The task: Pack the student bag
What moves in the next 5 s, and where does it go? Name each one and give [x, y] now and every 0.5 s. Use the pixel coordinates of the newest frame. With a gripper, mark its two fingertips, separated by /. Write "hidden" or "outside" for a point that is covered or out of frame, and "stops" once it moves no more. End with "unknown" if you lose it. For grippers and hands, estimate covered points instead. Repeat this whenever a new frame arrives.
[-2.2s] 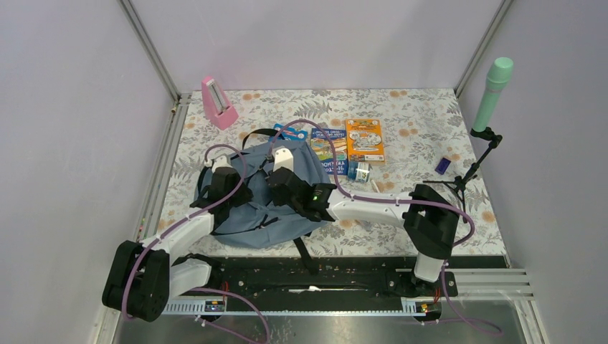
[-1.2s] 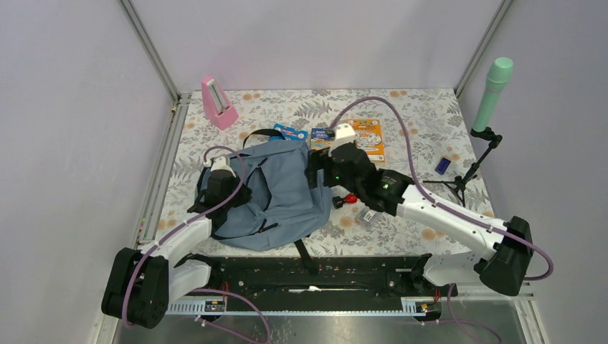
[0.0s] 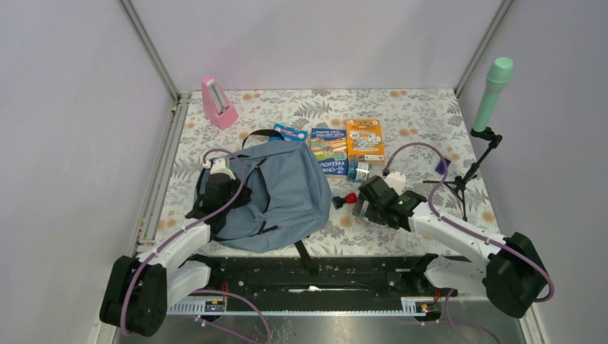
small clear round container: [365, 214] [362, 214] hidden hidden [309, 201] [298, 202] [296, 202] [295, 200] [293, 196] [284, 193] [266, 194]
robot's left gripper: [249, 190]/[249, 190] [249, 190]/[249, 189] [238, 190]/[259, 184] [249, 179]/[272, 183] [288, 197]/[304, 218] [298, 193]/[310, 218] [302, 191]/[311, 216] [305, 193]/[312, 210] [305, 192]/[312, 206] [296, 190]/[306, 199] [269, 196]/[282, 198]
robot's right gripper: [359, 211]/[384, 219] [355, 212]/[375, 218] [353, 211]/[371, 214] [329, 201]/[346, 198] [303, 199]/[314, 199] [296, 200]/[303, 201] [293, 201]/[300, 203] [293, 198]/[300, 201] [291, 200]/[301, 204] [294, 191]/[306, 196] [302, 195]/[318, 199]

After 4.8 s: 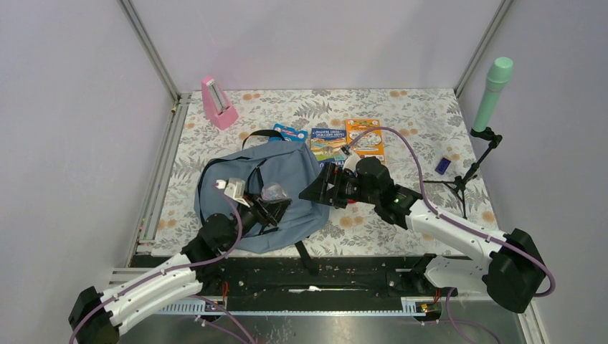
small clear round container: [275, 194] [248, 194] hidden hidden hidden hidden hidden hidden [257, 199] stops
robot's left gripper: [278, 194]/[290, 198] [251, 198]/[265, 195] [245, 202]/[260, 198] [238, 201]/[253, 196] [238, 200]/[252, 195] [243, 203]/[257, 199] [250, 201]/[264, 198] [246, 201]/[267, 196] [239, 193]/[258, 187] [246, 193]/[254, 190] [255, 190]/[261, 187]
robot's right gripper: [300, 195]/[315, 199] [307, 194]/[324, 197] [309, 194]/[330, 192] [265, 204]/[284, 194] [264, 200]/[276, 194] [271, 195]/[271, 195] stops

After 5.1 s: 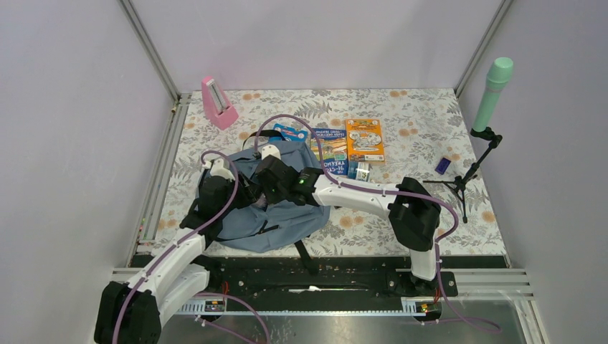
robot's left gripper: [254, 190]/[263, 187] [247, 197]/[258, 192] [251, 193]/[259, 190] [264, 186]/[269, 185] [250, 188]/[267, 185] [234, 197]/[254, 189] [228, 193]/[251, 184] [222, 174]/[249, 171] [219, 175]/[247, 174] [220, 175]/[248, 174] [252, 178]/[274, 181]
robot's right gripper: [268, 194]/[268, 194] [267, 193]/[267, 193] [267, 193]/[267, 193] [267, 193]/[267, 193] [266, 192]/[267, 191] [264, 191]/[280, 184] [331, 179]/[353, 178] [343, 195]/[361, 203] [337, 188]/[350, 197] [337, 187]/[345, 191] [341, 177]/[350, 180]

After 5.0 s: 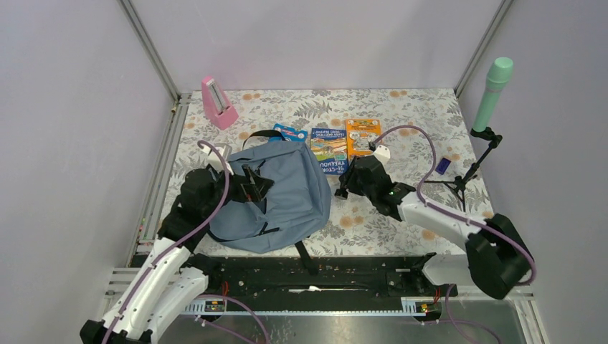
red and black stamp: [344, 189] [317, 188] [308, 184] [305, 184] hidden [253, 178] [252, 189] hidden [260, 195] stops
robot's left gripper: [251, 178]/[273, 180] [290, 183]/[304, 187] [302, 192]/[313, 197] [310, 195]/[314, 198] [306, 196]/[311, 198] [254, 191]/[262, 188] [251, 206]/[260, 202] [248, 205]/[268, 199] [233, 199]/[251, 190] [244, 195]/[254, 189] [252, 191]/[252, 190]
robot's right gripper: [341, 177]/[350, 180] [314, 179]/[323, 180] [302, 176]/[310, 177] [299, 177]/[308, 177] [297, 175]/[317, 175] [334, 165]/[356, 169] [346, 168]/[368, 172] [347, 168]/[369, 172] [335, 174]/[356, 173] [335, 178]/[361, 178] [379, 194]/[398, 200]

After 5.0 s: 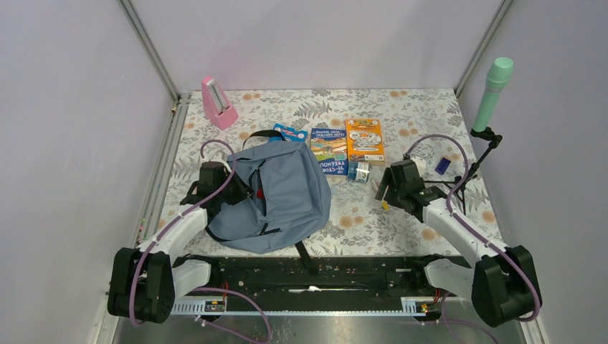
blue-grey backpack: [264, 195] [264, 197] [264, 196] [261, 192] [256, 188] [254, 190] [252, 193] stops
white marker with yellow end: [379, 194] [374, 194] [365, 194] [362, 193] [359, 192] [333, 193] [307, 194] [279, 199] [258, 199] [255, 191] hidden
small blue jar with white label: [358, 171] [358, 171] [358, 171] [358, 171] [358, 171] hidden hidden hidden hidden [349, 177] [347, 177]
robot's left gripper: [252, 191]/[252, 190] [251, 189]/[251, 189] [251, 183]/[251, 183] [257, 178]/[257, 178] [252, 171]/[252, 171] [244, 175]/[244, 175] stops
robot's right gripper: [379, 194]/[398, 200] [373, 205]/[386, 208] [361, 206]/[375, 208] [362, 204]/[375, 206] [368, 202]/[370, 202] [365, 202]/[365, 202] [318, 204]/[318, 204] [275, 213]/[275, 213] [262, 212]/[262, 212] [255, 202]/[255, 202] [257, 184]/[258, 184]

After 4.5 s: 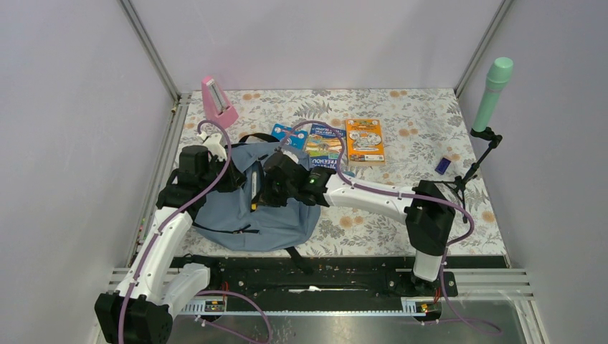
blue-grey backpack: [252, 194] [252, 195] [252, 195] [250, 194] [246, 192] [232, 192] [227, 192] stops
white marker with yellow end: [255, 191] hidden hidden hidden [255, 197] [242, 194] stops
robot's left gripper: [246, 177]/[246, 177] [246, 177]/[246, 177] [246, 178]/[246, 177] [246, 178]/[246, 178] [240, 175]/[240, 175] [223, 173]/[223, 173] stops
robot's right gripper: [255, 201]/[255, 201] [257, 184]/[259, 184] [258, 200]/[260, 200] [252, 199]/[265, 199] [255, 190]/[272, 186] [315, 197]/[332, 191] [316, 204]/[330, 196] [315, 207]/[327, 200] [315, 213]/[326, 206] [322, 214]/[332, 209] [319, 217]/[326, 213]

